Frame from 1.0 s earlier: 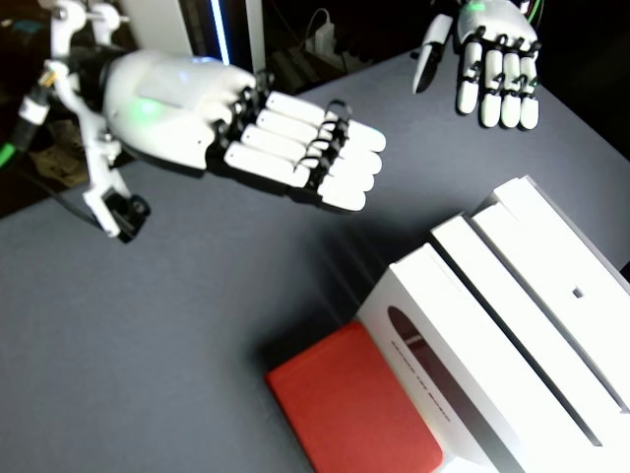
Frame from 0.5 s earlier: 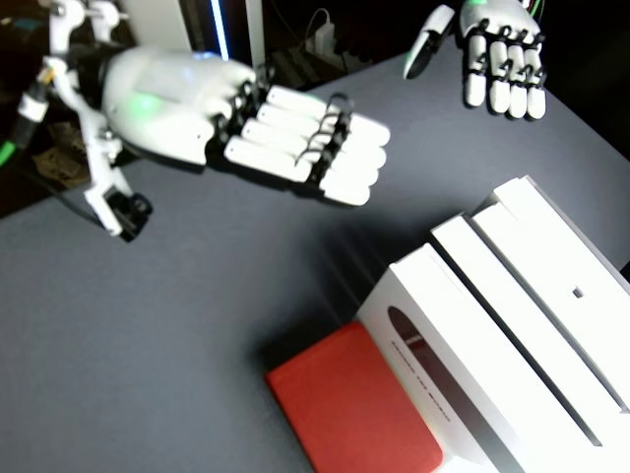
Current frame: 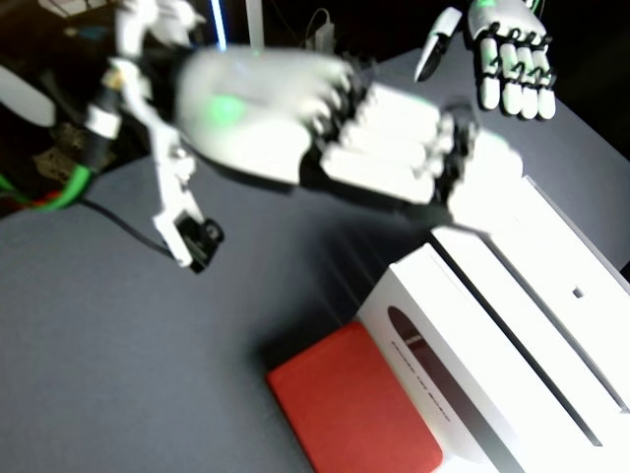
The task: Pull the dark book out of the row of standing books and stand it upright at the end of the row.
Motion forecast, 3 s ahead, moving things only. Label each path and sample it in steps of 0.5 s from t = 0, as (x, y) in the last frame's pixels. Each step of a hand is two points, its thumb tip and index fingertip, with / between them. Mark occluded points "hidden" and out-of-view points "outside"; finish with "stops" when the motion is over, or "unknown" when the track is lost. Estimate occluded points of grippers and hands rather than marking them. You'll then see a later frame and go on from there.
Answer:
dark hardcover book: (494, 361) (483, 348) (467, 331) (431, 303) (394, 275) (380, 264) (379, 265)
left robot hand: (392, 148)/(516, 163) (396, 162)/(519, 185) (386, 166)/(505, 193) (321, 134)/(419, 149) (257, 102)/(334, 104) (200, 80)/(284, 75) (148, 67)/(257, 55)
right robot hand: (418, 80)/(489, 107) (417, 83)/(485, 109) (417, 85)/(483, 109) (419, 83)/(488, 109) (421, 80)/(492, 109) (426, 76)/(501, 94) (433, 71)/(513, 70)

